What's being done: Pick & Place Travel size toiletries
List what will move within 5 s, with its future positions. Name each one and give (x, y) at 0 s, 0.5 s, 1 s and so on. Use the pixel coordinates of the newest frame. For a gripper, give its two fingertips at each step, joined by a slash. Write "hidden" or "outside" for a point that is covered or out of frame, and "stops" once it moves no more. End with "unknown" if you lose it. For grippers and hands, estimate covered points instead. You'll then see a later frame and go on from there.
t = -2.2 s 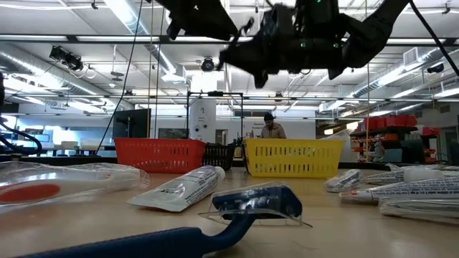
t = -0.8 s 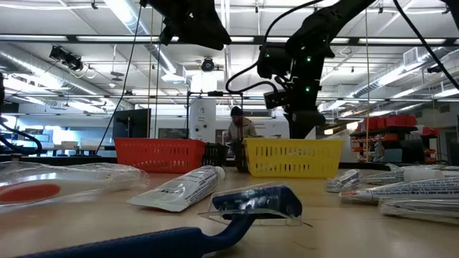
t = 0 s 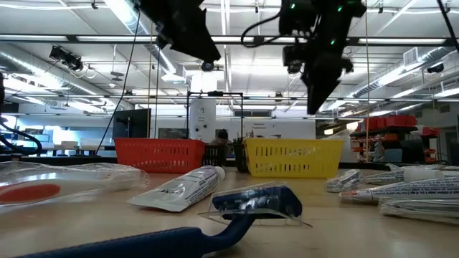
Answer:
robot's left gripper: (213, 61)/(218, 58) (206, 71)/(210, 68) (203, 74)/(206, 72) (174, 99)/(176, 99) (171, 98)/(174, 100) (180, 98)/(184, 98) (181, 97)/(184, 98) (182, 98)/(186, 98) (182, 98)/(186, 98) (185, 96)/(188, 96) (187, 95)/(190, 95)
robot's right gripper: (314, 113)/(311, 113) (354, 96)/(350, 100) (411, 131)/(412, 131) outside outside outside outside (443, 167)/(451, 165) outside outside (390, 91)/(390, 91)

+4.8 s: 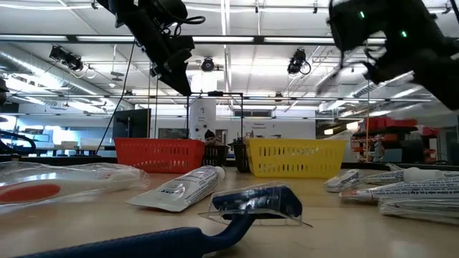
wrapped green and white toothbrush: hidden (341, 97) (311, 123) (311, 137) (311, 142) stops
white toothpaste tube: (181, 188) (181, 188) (181, 188) (181, 188) (181, 188) (181, 188) (181, 188) (179, 188) (175, 187) (187, 173) (192, 108)
robot's left gripper: (186, 95)/(189, 95) (188, 94)/(191, 94) (188, 94)/(191, 94) (188, 94)/(191, 94) (189, 94)/(193, 93) (190, 101)/(192, 96) (185, 78)/(189, 68) (212, 127)/(221, 110) (200, 187)/(216, 185) (209, 184)/(217, 183) (214, 122)/(221, 120)
robot's right gripper: outside (320, 94)/(320, 94) (312, 126)/(312, 126) (306, 132)/(302, 132) (305, 107)/(302, 109) (299, 90)/(295, 94) (304, 61)/(297, 69) (353, 93)/(338, 100) (373, 120)/(353, 123) (365, 112)/(345, 115) (363, 110)/(344, 114)

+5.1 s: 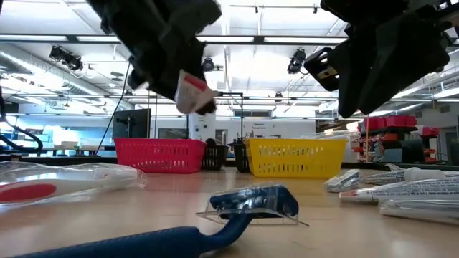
white toothpaste tube: (193, 92) (181, 111) (169, 130) (167, 144) (169, 157) (169, 164) stops
robot's left gripper: (205, 110)/(212, 108) (180, 109)/(186, 110) (159, 133)/(167, 136) (153, 133)/(166, 139) (175, 97)/(185, 100) (179, 76)/(187, 79) (181, 82)/(187, 87) (183, 95)/(186, 99) (184, 97)/(188, 102) (190, 95)/(196, 98) (194, 82)/(204, 83)
robot's right gripper: (363, 110)/(344, 114) (359, 108)/(340, 111) (293, 94)/(285, 92) (292, 91)/(283, 90) (289, 92)/(282, 91) (283, 108)/(277, 107) (269, 116)/(267, 115) (260, 121)/(259, 120) (255, 101)/(255, 99) (306, 77)/(298, 83) (339, 114)/(325, 118)

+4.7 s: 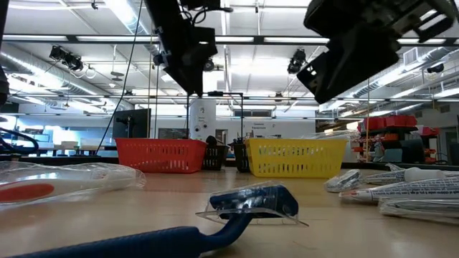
small clear toiletry packet: (344, 181) (344, 181) (344, 181) (346, 182) (318, 153) (258, 97) (249, 89) (242, 80) (238, 72) (235, 70) (234, 69)
robot's left gripper: (192, 93)/(201, 95) (194, 77)/(205, 77) (194, 73)/(206, 73) (194, 73)/(205, 73) (187, 63)/(196, 65) (177, 62)/(185, 61) (220, 69)/(227, 56) (217, 79)/(224, 68) (223, 71)/(229, 59) stops
robot's right gripper: (330, 93)/(318, 100) (343, 138)/(328, 139) (350, 178)/(335, 174) (362, 191)/(345, 186) (335, 173)/(328, 172) (242, 81)/(242, 79) (246, 89)/(246, 86) (240, 78)/(240, 76) (236, 71)/(236, 69) (233, 67)/(234, 65) (232, 67)/(233, 65)

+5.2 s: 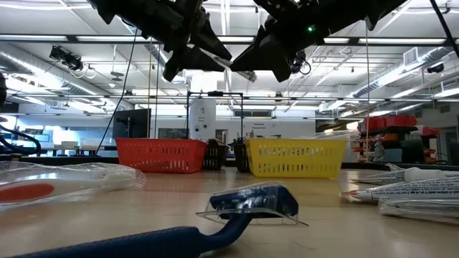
small clear toiletry packet: (235, 69) (234, 72) (209, 99) hidden hidden hidden hidden hidden hidden hidden hidden
robot's left gripper: (224, 69)/(230, 58) (226, 64)/(228, 62) (200, 95)/(202, 94) (200, 127)/(202, 127) (195, 136)/(201, 137) (224, 111)/(231, 108) (219, 92)/(219, 79) (221, 69)/(224, 35) (182, 69)/(186, 34) (86, 145)/(69, 101) outside
robot's right gripper: (232, 67)/(233, 65) (232, 71)/(234, 68) (236, 81)/(239, 78) (236, 89)/(238, 87) (233, 89)/(234, 88) (235, 94)/(235, 94) (273, 135)/(270, 133) (243, 106)/(242, 104) (244, 108)/(242, 105) (249, 115)/(246, 111) (245, 110)/(242, 106)

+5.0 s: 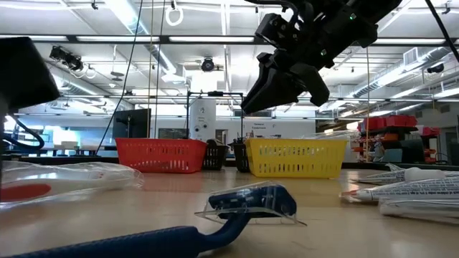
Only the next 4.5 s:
blue razor with clear cap: (179, 231) (176, 222) (203, 169) (224, 94) (264, 96) (275, 96) (276, 96) (282, 95) (284, 96) (293, 104)
robot's left gripper: outside (84, 224)/(80, 228) (163, 171)/(163, 173) (198, 84)/(198, 86) (244, 98)/(244, 100) (255, 95)/(255, 97) (257, 94)/(257, 95) (265, 89)/(265, 91) (263, 90)/(264, 94) (260, 85)/(265, 93)
robot's right gripper: (245, 110)/(242, 106) (230, 89)/(228, 87) (267, 92)/(265, 86) (302, 57)/(298, 51) (283, 63)/(279, 57) (269, 92)/(268, 87) (272, 99)/(271, 95) (276, 105)/(275, 102) (276, 105)/(275, 104) (289, 116)/(289, 114)

